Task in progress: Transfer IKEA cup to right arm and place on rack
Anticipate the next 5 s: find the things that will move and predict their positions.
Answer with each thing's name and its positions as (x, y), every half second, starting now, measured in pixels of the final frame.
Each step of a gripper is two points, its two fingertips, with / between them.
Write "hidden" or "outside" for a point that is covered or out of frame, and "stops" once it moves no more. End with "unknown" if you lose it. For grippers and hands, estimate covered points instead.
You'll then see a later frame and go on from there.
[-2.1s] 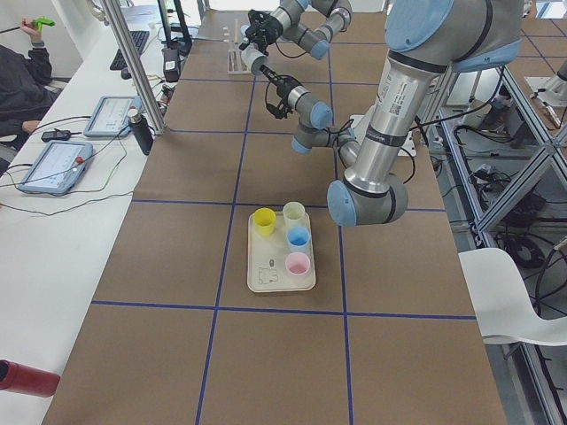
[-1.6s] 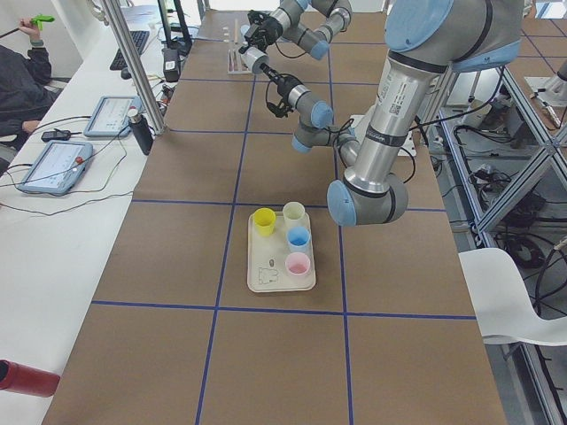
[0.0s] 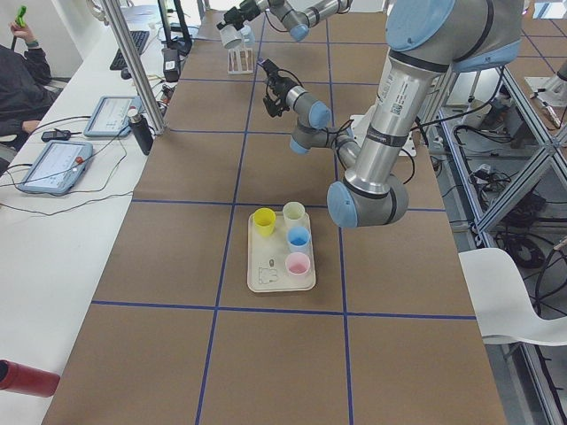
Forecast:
pale grey cup: (230, 36) (238, 32) (243, 29) (246, 26) (248, 26) (247, 29) (247, 30) stops
green-handled grabber stick: (18, 27) (29, 29) (26, 28) (21, 27) (20, 26) (25, 25) (12, 22) (27, 27) (28, 27) (27, 26) (23, 25)
robot's left gripper: (265, 78)/(259, 61) (258, 83)/(254, 62) (254, 84)/(251, 62) (253, 90)/(251, 67) (253, 99)/(252, 75) (253, 101)/(252, 78) (254, 102)/(253, 79) stops
robot's right gripper: (219, 30)/(222, 36) (227, 25)/(230, 23) (237, 22)/(239, 15) (240, 20)/(242, 13) (240, 22)/(242, 15) (237, 25)/(239, 17) (237, 27)/(239, 19) (236, 28)/(238, 20) (236, 30)/(239, 22) stops

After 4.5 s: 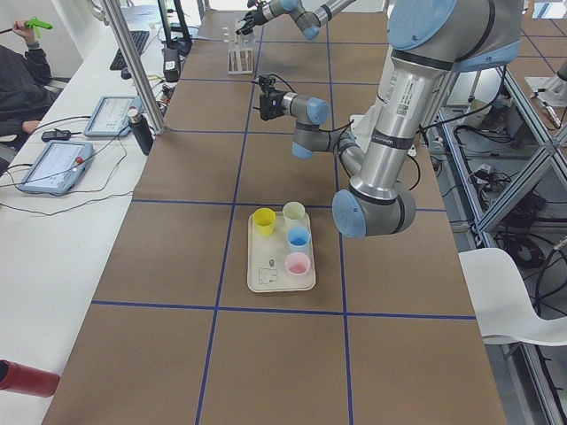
robot's left gripper: (255, 106)/(253, 82) (255, 106)/(253, 82) (255, 106)/(254, 82) (255, 106)/(254, 82) (255, 106)/(254, 82) (255, 102)/(254, 78) (254, 106)/(256, 81) (255, 141)/(261, 118) (257, 182)/(267, 161) (253, 209)/(265, 190) (248, 221)/(259, 203)
robot's right gripper: (237, 33)/(239, 25) (238, 33)/(240, 25) (240, 32)/(242, 24) (240, 31)/(242, 23) (240, 31)/(243, 20) (237, 26)/(240, 16) (239, 20)/(240, 12) (245, 15)/(246, 12) (243, 16)/(245, 17) (244, 23)/(247, 26) (244, 26)/(248, 29)

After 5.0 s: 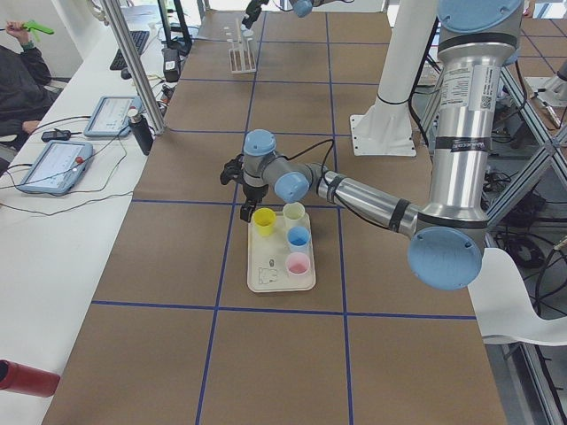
yellow cup: (264, 221) (264, 222) (265, 222) (264, 222) (260, 221) (256, 219) (245, 191) (230, 147) (223, 112) (230, 93) (237, 75)
robot's left gripper: (248, 220)/(259, 202) (247, 230)/(257, 212) (254, 232)/(264, 216) (256, 232)/(264, 218) (259, 230)/(263, 224) (258, 225)/(258, 225) (228, 200)/(228, 200) (220, 151)/(220, 151) (223, 125)/(223, 125) (230, 99)/(230, 98) (244, 84)/(244, 84)
robot's right gripper: (244, 26)/(248, 29) (244, 26)/(247, 30) (244, 27)/(247, 30) (244, 27)/(247, 30) (244, 27)/(247, 31) (243, 28)/(247, 31) (243, 28)/(246, 31) (238, 30)/(243, 36) (241, 42)/(248, 54) (243, 47)/(250, 64) (241, 50)/(248, 68)

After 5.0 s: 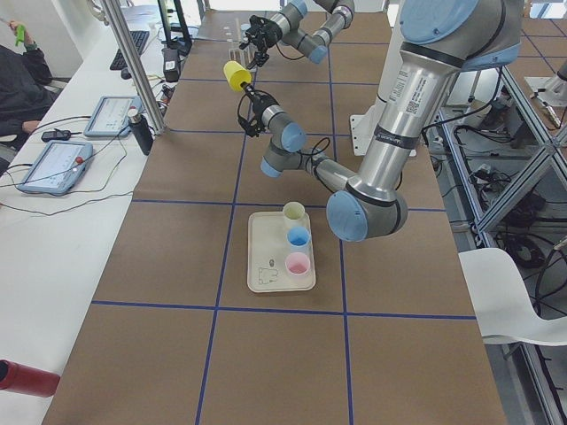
yellow cup: (237, 75) (241, 73) (245, 71) (247, 68) (249, 66) (251, 65) (251, 65) (248, 61) (241, 54) (236, 47) (240, 39)
robot's left gripper: (243, 84)/(243, 84) (249, 80)/(249, 79) (252, 79)/(252, 79) (255, 76)/(254, 76) (256, 75)/(256, 75) (257, 73)/(257, 73) (257, 71)/(257, 71) (261, 77)/(255, 69) (263, 82)/(255, 67) (261, 86)/(256, 69) (257, 98)/(257, 78)
robot's right gripper: (241, 50)/(248, 68) (241, 51)/(248, 70) (241, 53)/(248, 71) (242, 55)/(249, 72) (242, 55)/(249, 73) (242, 55)/(249, 73) (242, 57)/(248, 72) (242, 59)/(247, 71) (233, 49)/(237, 62) (229, 44)/(232, 49) (236, 35)/(239, 32)

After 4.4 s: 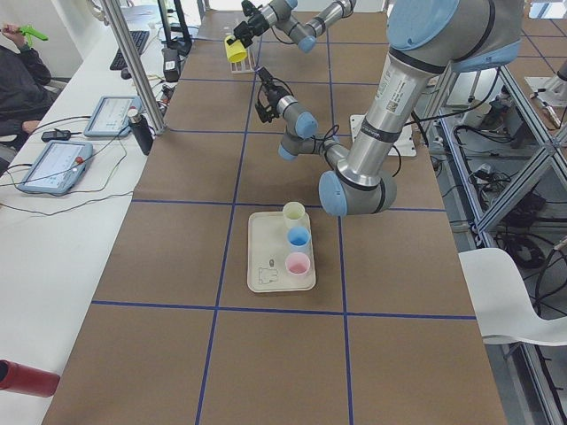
yellow cup: (235, 49) (239, 41) (244, 33) (248, 29) (251, 26) (252, 27) (251, 30) (249, 32) (248, 34) stops
robot's left gripper: (262, 85)/(256, 68) (258, 96)/(256, 76) (257, 98)/(258, 74) (254, 105)/(257, 80) (254, 110)/(257, 86) stops
robot's right gripper: (228, 45)/(232, 52) (234, 36)/(237, 35) (239, 34)/(241, 29) (243, 33)/(245, 26) (248, 29)/(249, 21) (248, 32)/(248, 23) (246, 35)/(246, 26) (245, 37)/(245, 28) (243, 39)/(244, 30) (241, 40)/(242, 32) (239, 40)/(240, 31)

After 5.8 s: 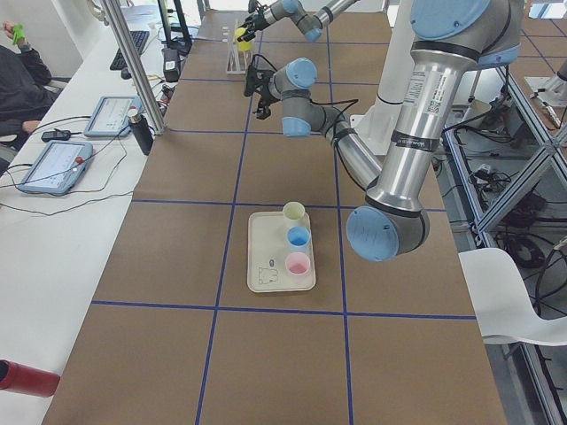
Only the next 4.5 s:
robot's left gripper: (255, 112)/(258, 88) (255, 112)/(258, 88) (257, 123)/(262, 99) (259, 170)/(269, 148) (265, 233)/(280, 213) (272, 276)/(289, 256) (277, 289)/(293, 268) (279, 290)/(294, 268) (280, 287)/(296, 266) (281, 286)/(298, 266)
robot's right gripper: (238, 40)/(239, 31) (239, 41)/(240, 29) (240, 34)/(240, 24) (244, 28)/(244, 20) (251, 30)/(250, 24) stops

